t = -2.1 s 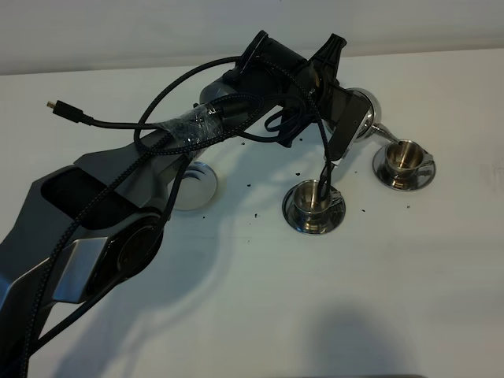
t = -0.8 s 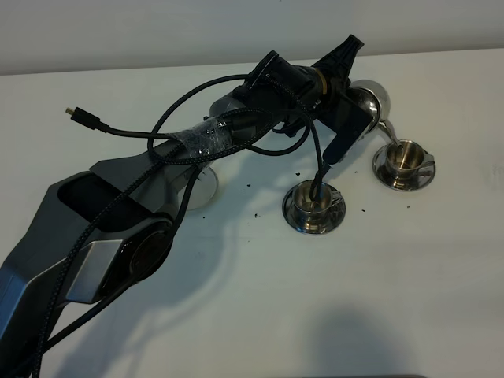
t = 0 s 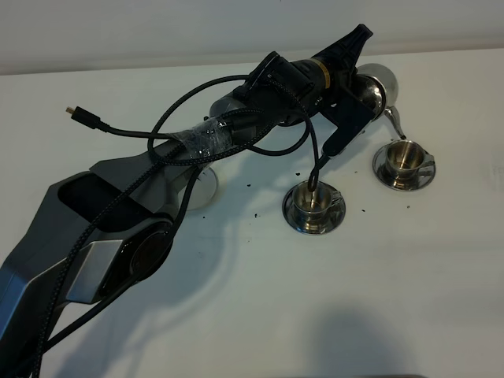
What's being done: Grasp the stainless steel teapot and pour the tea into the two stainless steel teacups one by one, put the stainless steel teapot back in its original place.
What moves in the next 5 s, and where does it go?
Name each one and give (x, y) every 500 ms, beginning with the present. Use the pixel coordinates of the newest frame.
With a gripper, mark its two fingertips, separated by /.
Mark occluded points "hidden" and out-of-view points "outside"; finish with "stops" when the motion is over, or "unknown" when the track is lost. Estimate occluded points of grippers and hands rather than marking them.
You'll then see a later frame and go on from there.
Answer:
stainless steel teapot: (373, 93) (377, 94) (378, 96) (378, 97) (380, 94) (382, 90) (383, 88) (384, 85) stops
black robot gripper: (353, 68)/(349, 75) (359, 68)/(355, 75) (361, 69)/(357, 76) (362, 70)/(358, 77) (364, 67)/(361, 75) (367, 63)/(364, 70) (368, 60)/(366, 67) (370, 58)/(367, 65) stops

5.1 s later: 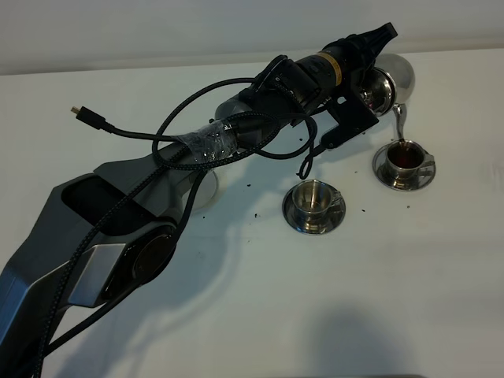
stainless steel teapot: (387, 83) (380, 89) (368, 87) (377, 104) (396, 145) (388, 182) (387, 167) (328, 121) (270, 127) (235, 139) (253, 139)
black robot gripper: (373, 56)/(371, 63) (363, 62)/(359, 69) (339, 68)/(335, 76) (335, 103)/(335, 111) (347, 157)/(351, 166) (342, 202)/(347, 210) (339, 186)/(344, 194) (281, 133)/(285, 141) (226, 137)/(229, 145) (194, 142)/(195, 149) (216, 126)/(214, 133)

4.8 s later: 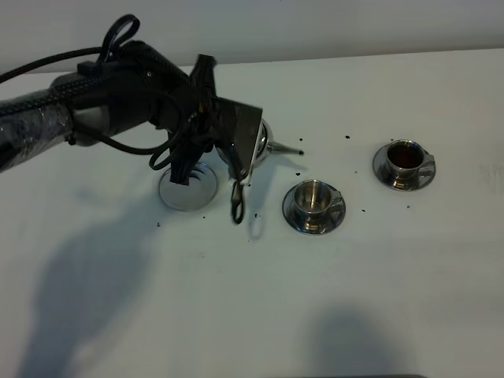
stainless steel teapot: (245, 142) (261, 136) (271, 131) (278, 133) (283, 128) (291, 124) (295, 120) (299, 117) (303, 113) (305, 111) (308, 110)
black robot gripper: (206, 134)/(204, 142) (228, 116)/(224, 124) (243, 108)/(239, 115) (255, 108)/(251, 115) (265, 100)/(261, 107) (275, 95)/(273, 102) (281, 91)/(279, 98) (285, 87)/(284, 94) (290, 83)/(290, 90) (294, 80)/(294, 88) (297, 79)/(297, 86)

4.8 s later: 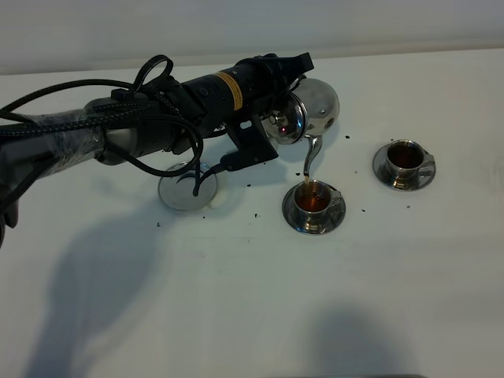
stainless steel teapot: (307, 111) (309, 110) (315, 115) (317, 119) (321, 114) (326, 112) (327, 113) (324, 116) (308, 113) (289, 109) (271, 130)
black robot gripper: (296, 80)/(296, 87) (298, 77)/(298, 85) (304, 82)/(305, 89) (306, 84)/(307, 91) (307, 75)/(309, 82) (313, 72)/(314, 79) (315, 72)/(317, 80) (313, 76)/(315, 83) (293, 77)/(293, 84) (269, 78)/(267, 85) (243, 113)/(241, 120)

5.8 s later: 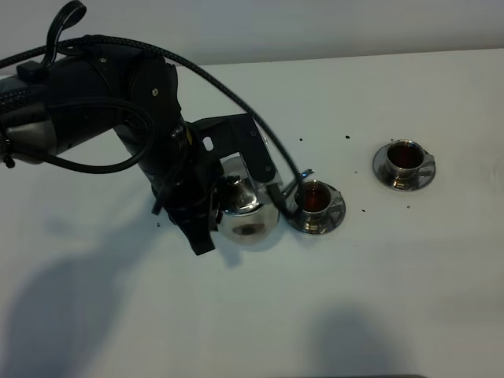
stainless steel teapot: (246, 206) (234, 218) (216, 159) (181, 133) (189, 156) (184, 165) (182, 168) stops
black robot gripper: (199, 220)/(205, 228) (191, 242)/(198, 248) (182, 187)/(190, 192) (162, 169)/(171, 171) (174, 190)/(182, 192) (170, 198)/(178, 200) (166, 201)/(176, 202) (160, 204)/(179, 206) (114, 238)/(152, 245) (56, 324)/(88, 334) outside

